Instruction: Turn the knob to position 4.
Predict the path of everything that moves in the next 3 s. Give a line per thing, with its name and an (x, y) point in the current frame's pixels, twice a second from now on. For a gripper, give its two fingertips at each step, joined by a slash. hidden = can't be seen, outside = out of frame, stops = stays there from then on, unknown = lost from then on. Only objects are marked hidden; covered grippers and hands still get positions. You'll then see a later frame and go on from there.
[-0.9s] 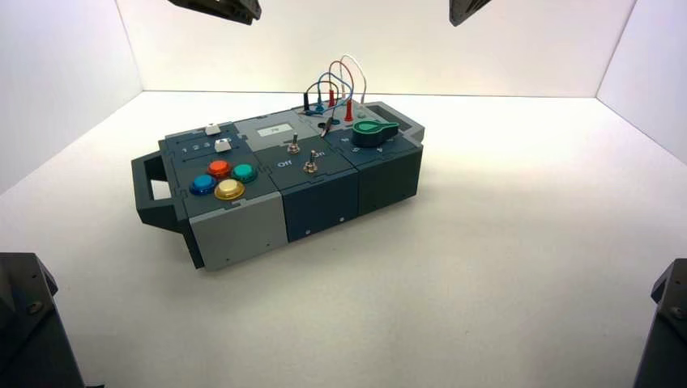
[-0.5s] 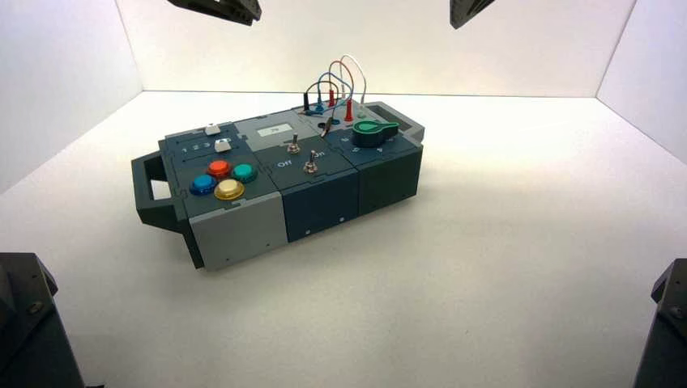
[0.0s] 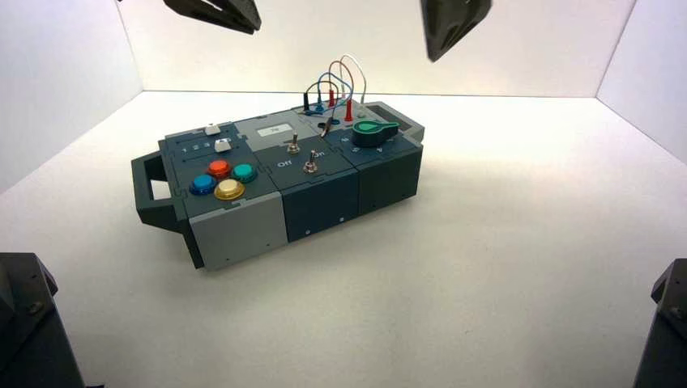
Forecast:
robot's right gripper: (435, 48)/(435, 48) (399, 86)/(400, 86) (395, 105)/(395, 105) (394, 116)/(394, 115) (395, 125)/(395, 125) (395, 128)/(395, 128) (393, 130)/(393, 130)

